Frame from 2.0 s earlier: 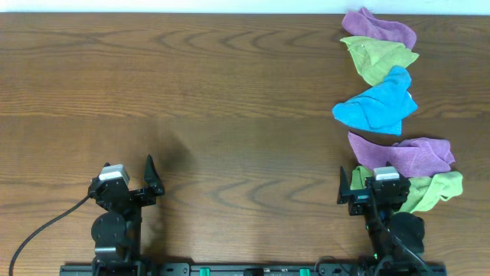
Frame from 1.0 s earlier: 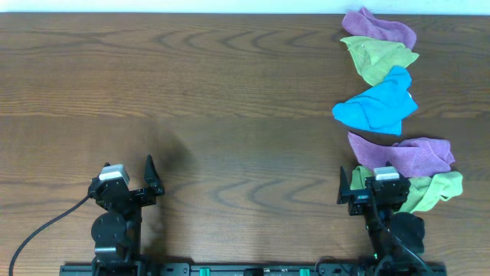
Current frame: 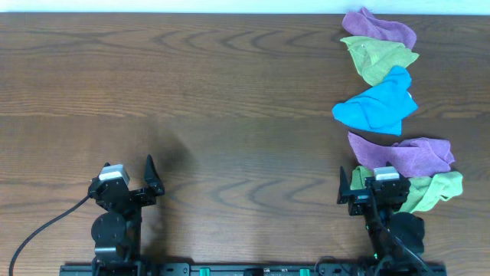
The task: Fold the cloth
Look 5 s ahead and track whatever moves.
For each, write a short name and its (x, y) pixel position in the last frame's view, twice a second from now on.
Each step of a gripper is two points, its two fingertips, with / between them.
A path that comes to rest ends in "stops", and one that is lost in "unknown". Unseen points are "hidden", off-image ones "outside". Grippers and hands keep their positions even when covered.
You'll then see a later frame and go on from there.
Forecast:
light green cloth: (401, 192) (401, 192) (401, 192) (401, 192) (401, 192) (401, 192) (401, 192) (400, 185) (374, 153) (289, 135) (259, 119)
purple cloth: (403, 156) (403, 156) (403, 156) (403, 156) (403, 156) (403, 156) (403, 156) (403, 153) (401, 141) stops
robot's right gripper: (343, 168)/(385, 163) (342, 168)/(385, 163) (344, 165)/(387, 160) (375, 147)/(416, 160) (400, 149)/(438, 176) (392, 204)/(421, 233) (405, 193)/(424, 219) (412, 199)/(412, 199) (380, 84)/(380, 84) (284, 107)/(284, 107) (218, 58)/(218, 58)

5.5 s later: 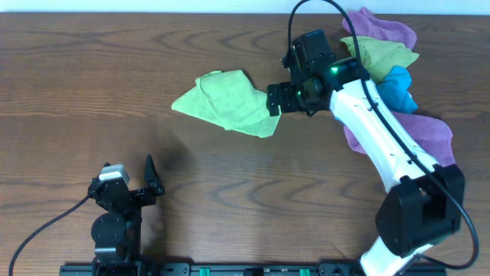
light green cloth: (231, 103) (231, 103) (231, 103) (231, 103) (231, 103) (231, 103) (235, 101) (257, 87) (265, 86) (269, 86) (265, 92)
robot's right gripper: (268, 104)/(303, 101) (244, 106)/(269, 89) (214, 148)/(225, 124) (227, 131)/(238, 110) (217, 122)/(225, 108) (217, 125)/(224, 113) (228, 107)/(228, 107) (304, 46)/(320, 40) (264, 69)/(268, 67) (273, 96)/(273, 96) (258, 113)/(258, 113)

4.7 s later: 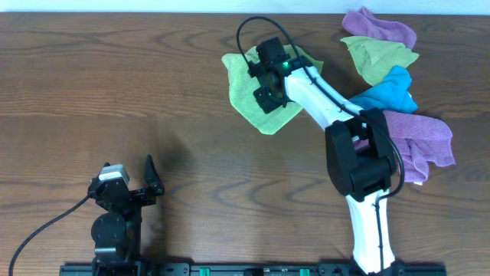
light green cloth: (269, 86) (262, 97) (242, 116) (228, 129) (228, 129) (228, 129) (228, 129) (226, 131) (224, 136) (222, 140) (225, 143)
robot's right gripper: (268, 102)/(268, 102) (253, 121)/(253, 121) (206, 166)/(206, 166) (248, 121)/(248, 121) (282, 132)/(282, 132) (285, 130)/(285, 130) (281, 133)/(281, 133) (289, 137)/(289, 137) (290, 156)/(290, 156) (272, 178)/(272, 178) (264, 166)/(291, 151)

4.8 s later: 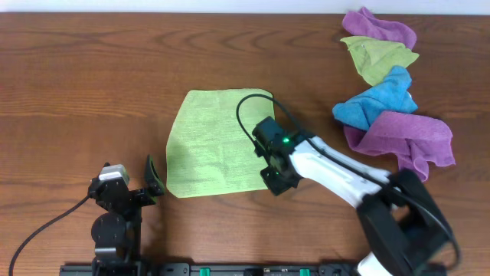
robot's left gripper: (111, 164)/(150, 157) (128, 160)/(163, 157) (136, 148)/(163, 149) (162, 117)/(188, 111) (179, 135)/(198, 124) (156, 157)/(184, 146) (159, 155)/(184, 142) (163, 152)/(186, 139) (180, 137)/(202, 125) (182, 129)/(203, 117) (178, 128)/(200, 115)
robot's right gripper: (279, 183)/(279, 183) (246, 152)/(279, 130) (241, 168)/(270, 145) (255, 148)/(284, 132) (262, 156)/(290, 144) (261, 157)/(291, 143) (261, 154)/(290, 139) (261, 153)/(286, 140) (270, 174)/(270, 174) (274, 180)/(274, 180) (274, 181)/(274, 181)

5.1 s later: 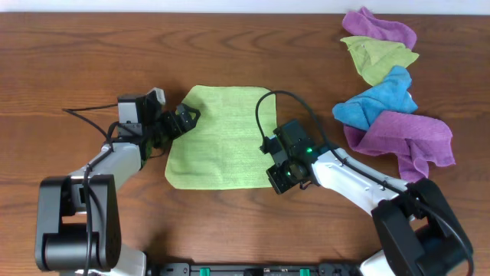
robot's left gripper: (178, 125)/(199, 112) (184, 112)/(203, 99) (184, 91)/(203, 81) (175, 104)/(194, 93) (178, 105)/(197, 96) (192, 93)/(204, 84) (197, 61)/(203, 55) (174, 97)/(188, 88) (172, 103)/(190, 96) (180, 106)/(195, 99) (196, 97)/(210, 92)
robot's right gripper: (275, 181)/(275, 181) (278, 191)/(278, 191) (278, 194)/(278, 194) stops

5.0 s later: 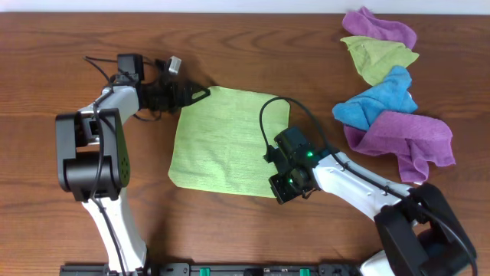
robot's left gripper: (196, 97)/(210, 92) (207, 90)/(214, 85) (210, 81)/(213, 76) (194, 65)/(194, 65) (164, 52)/(168, 47) (128, 66)/(148, 54) (136, 51)/(169, 53) (140, 109)/(170, 111) (167, 170)/(195, 163) (168, 181)/(188, 169) (164, 179)/(186, 167)
robot's right gripper: (278, 195)/(278, 195) (278, 195)/(278, 195) (278, 195)/(278, 195) (285, 192)/(285, 192) (274, 164)/(294, 157) (269, 160)/(294, 150) (277, 161)/(299, 153) (308, 159)/(336, 152) (284, 193)/(308, 190) (278, 199)/(298, 200) (284, 191)/(301, 194)

